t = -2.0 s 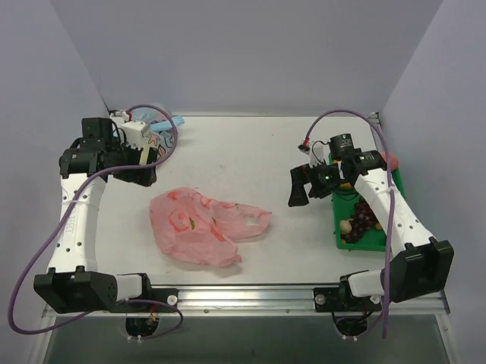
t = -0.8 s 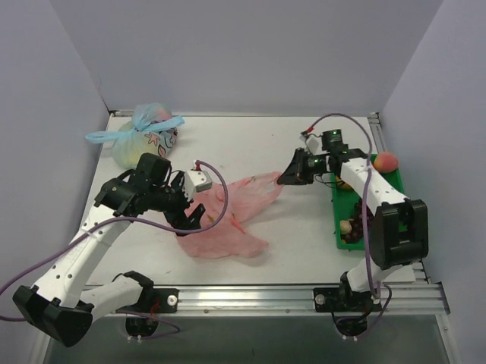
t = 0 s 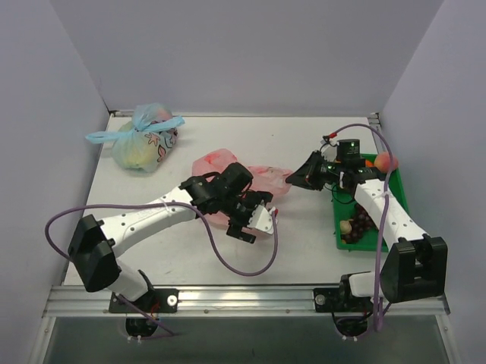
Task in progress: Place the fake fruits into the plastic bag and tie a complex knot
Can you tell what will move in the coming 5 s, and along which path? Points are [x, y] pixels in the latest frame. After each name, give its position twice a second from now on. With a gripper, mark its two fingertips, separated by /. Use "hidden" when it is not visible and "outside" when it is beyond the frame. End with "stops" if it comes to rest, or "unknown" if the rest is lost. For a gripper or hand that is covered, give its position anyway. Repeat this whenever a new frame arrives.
pink plastic bag: [236, 188] [237, 186] [236, 178] [237, 186] [235, 192] [240, 188] [249, 183] [254, 168] [253, 168] [253, 170] [260, 177]
robot's left gripper: [263, 210]/[252, 238] [257, 216]/[253, 222] [203, 237]/[203, 237] [220, 200]/[219, 215] [215, 171]/[232, 193] [221, 177]/[222, 178] [237, 180]/[237, 180] [242, 167]/[242, 167] [248, 163]/[248, 163] [234, 159]/[234, 159] [222, 174]/[222, 174]
robot's right gripper: [287, 181]/[287, 181] [292, 181]/[292, 181] [309, 163]/[309, 163] [284, 166]/[284, 166] [282, 166]/[282, 166] [285, 163]/[285, 163] [277, 122]/[291, 123] [284, 167]/[304, 175] [252, 174]/[271, 182] [273, 183]/[273, 183] [292, 180]/[310, 181]

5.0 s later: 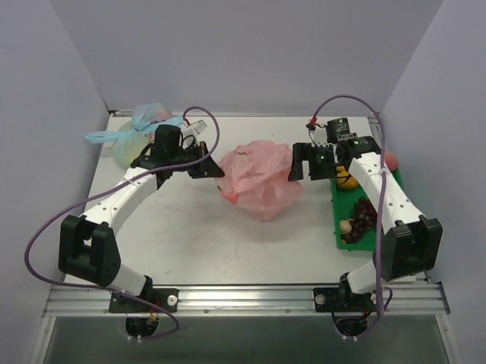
pink plastic bag: [260, 177] [259, 185] [256, 187] [249, 189] [259, 203] [254, 198] [240, 191] [232, 192] stops
robot's left gripper: [223, 174]/[223, 174] [229, 173]/[229, 173] [233, 174]/[233, 174] [208, 168]/[222, 177] [232, 153]/[242, 175] [249, 159]/[249, 159] [234, 154]/[234, 154] [222, 162]/[222, 162] stops
robot's right gripper: [290, 180]/[310, 179] [283, 175]/[301, 157] [264, 166]/[267, 159] [268, 157]/[268, 157] [261, 160]/[261, 160] [262, 156]/[266, 148] [334, 168]/[355, 163] [363, 204]/[384, 199] [382, 207]/[407, 204] [378, 212]/[400, 210] [372, 213]/[396, 212]

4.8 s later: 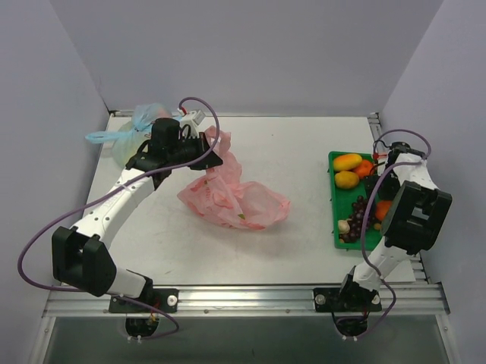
pink plastic bag: [231, 192] [230, 191] [231, 191] [237, 186] [238, 187] [234, 188] [232, 187] [231, 188] [231, 181] [243, 173] [251, 174]
large orange: [386, 211] [384, 212] [357, 174] [302, 163] [259, 184] [252, 198] [254, 201] [253, 202] [252, 198] [258, 197] hidden
robot's left gripper: [222, 161]/[222, 161] [221, 161]/[221, 161] [220, 159]/[220, 159] [228, 154]/[228, 154] [227, 169]/[227, 169] [221, 164]/[221, 164] [223, 165]/[223, 165] [223, 165]/[223, 165] [223, 166]/[223, 166] [208, 128]/[213, 127] [199, 167]/[214, 161]
robot's right gripper: [373, 212]/[397, 210] [374, 214]/[393, 214] [365, 189]/[383, 191] [282, 161]/[295, 155] [257, 199]/[267, 184] [248, 207]/[256, 191] [247, 204]/[259, 182] [281, 198]/[300, 192] [277, 210]/[277, 210] [281, 177]/[281, 177] [268, 185]/[268, 185]

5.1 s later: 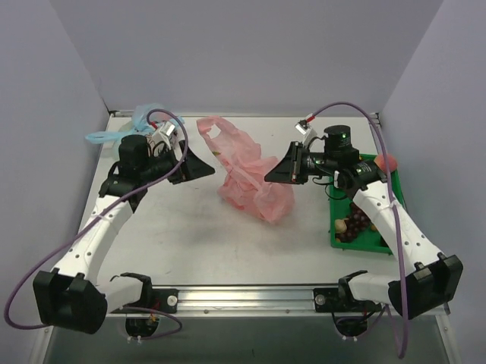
pink plastic bag: [251, 175] [242, 165] [248, 153] [240, 178] [233, 190] [227, 181] [228, 180] [221, 178] [220, 178] [227, 182] [239, 178]
large orange: hidden [256, 199] hidden hidden [218, 222] [221, 215] [220, 215] [217, 212] [217, 212] [218, 214] hidden
long yellow-orange mango: hidden [347, 162] [347, 162] [347, 162] hidden [347, 162] [347, 162] [346, 162] [343, 159] [279, 145] [237, 180]
pink peach: [385, 163] [385, 163] [385, 163] hidden [385, 163] [385, 163] [385, 163] [383, 164] [378, 171] stops
robot's left gripper: [200, 173]/[215, 169] [225, 187]/[240, 179] [221, 145]/[221, 145] [229, 163]/[229, 163] [229, 181]/[229, 181] [231, 172]/[231, 172] [228, 169]/[228, 169] [227, 166]/[227, 166] [227, 168]/[227, 168] [226, 176]/[226, 176] [226, 171]/[226, 171]
robot's right gripper: [265, 179]/[265, 179] [251, 186]/[251, 186] [272, 194]/[287, 186] [263, 177]/[283, 174] [269, 159]/[288, 155] [337, 176]/[358, 172] [352, 158]/[372, 166] [342, 157]/[357, 165] [347, 155]/[355, 160] [284, 142]/[291, 141] [240, 178]/[254, 174]

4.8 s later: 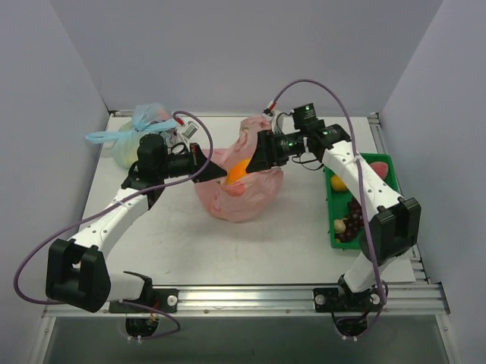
pink plastic bag: [240, 177] [237, 180] [231, 184] [227, 187] [226, 187] [226, 187] [226, 182] [226, 183] [226, 181] [227, 180] [258, 176]
large orange: hidden hidden [206, 200] [203, 199] [202, 199] [202, 199] [203, 197] [207, 196] [210, 194] [210, 195] [231, 183]
long yellow-orange mango: [241, 171] [230, 197] [218, 215] [210, 216] [210, 216] [210, 216] [211, 214] [214, 213] [218, 209] [219, 208] [242, 201]
small red-orange tangerine: hidden hidden [355, 168] [355, 168] [349, 168] [350, 168] [326, 154] [282, 156] [247, 165] [236, 188] [246, 209]
robot's right gripper: [247, 170]/[256, 168] [287, 154]/[304, 153] [353, 158]/[376, 163] [343, 163]/[365, 163] [339, 169]/[359, 167] [340, 172]/[356, 171] [326, 160]/[340, 161] [265, 174]/[276, 171] [245, 173]/[256, 168] [228, 191]/[245, 184] [285, 183]/[302, 175]

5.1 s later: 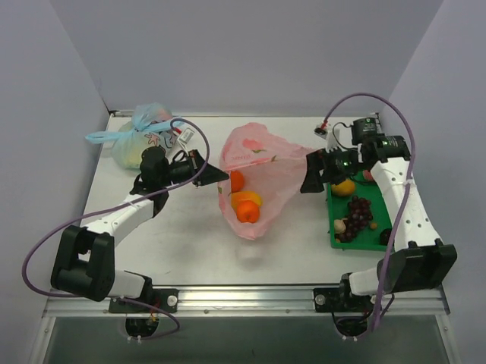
pink plastic bag: [263, 175] [273, 177] [266, 174] [251, 165] [242, 169] [241, 170] [241, 171] [239, 174] stops
large orange: [234, 181] [244, 182] [238, 178] [219, 177] [207, 184] [204, 185] [204, 186] stops
long yellow-orange mango: [246, 200] [255, 198] [248, 196] [230, 196] [220, 200] stops
small red-orange tangerine: [248, 212] [267, 206] [258, 203] [243, 191] hidden hidden hidden [242, 196] [242, 196] [242, 196] hidden
pink peach: [374, 172] hidden [374, 172] [374, 172] hidden [374, 172] [374, 172] [371, 171] [366, 169] [349, 166] [278, 177]
robot's left gripper: [227, 175]/[227, 175] [229, 179]/[229, 179] [230, 169]/[230, 169] [220, 157]/[220, 157] [220, 154]/[220, 154] [219, 158]/[219, 158] stops
robot's right gripper: [302, 190]/[319, 181] [324, 204]/[339, 195] [302, 192]/[317, 178] [282, 157]/[296, 145] [295, 184]/[306, 171] [358, 169]/[382, 169] [362, 169]/[388, 172] [358, 172]/[382, 174] [355, 175]/[374, 178] [343, 159]/[359, 163] [266, 166]/[281, 164]

